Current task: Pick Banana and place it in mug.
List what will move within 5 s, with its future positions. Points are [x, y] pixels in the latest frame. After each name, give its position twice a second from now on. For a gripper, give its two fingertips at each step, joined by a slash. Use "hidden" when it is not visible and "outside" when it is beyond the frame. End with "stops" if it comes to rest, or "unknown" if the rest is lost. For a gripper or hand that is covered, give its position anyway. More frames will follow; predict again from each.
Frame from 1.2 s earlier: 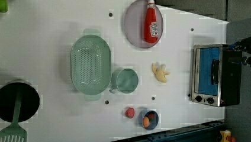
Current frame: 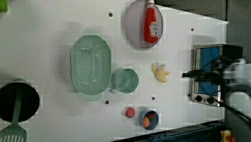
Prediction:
peeled toy banana: [160, 73] [160, 73] [159, 73] [161, 71] [171, 74] [190, 72] [184, 71] [155, 79] [136, 78] [129, 78] [124, 80]
robot gripper: [182, 75]/[186, 75] [165, 79]/[169, 79] [153, 82]/[158, 83] [158, 78]/[161, 78] [170, 79]/[173, 80] [188, 79]/[191, 80] [181, 79]/[183, 80] [152, 86]/[154, 88] [132, 85]/[135, 85] [128, 83]/[131, 84] [135, 77]/[139, 78]

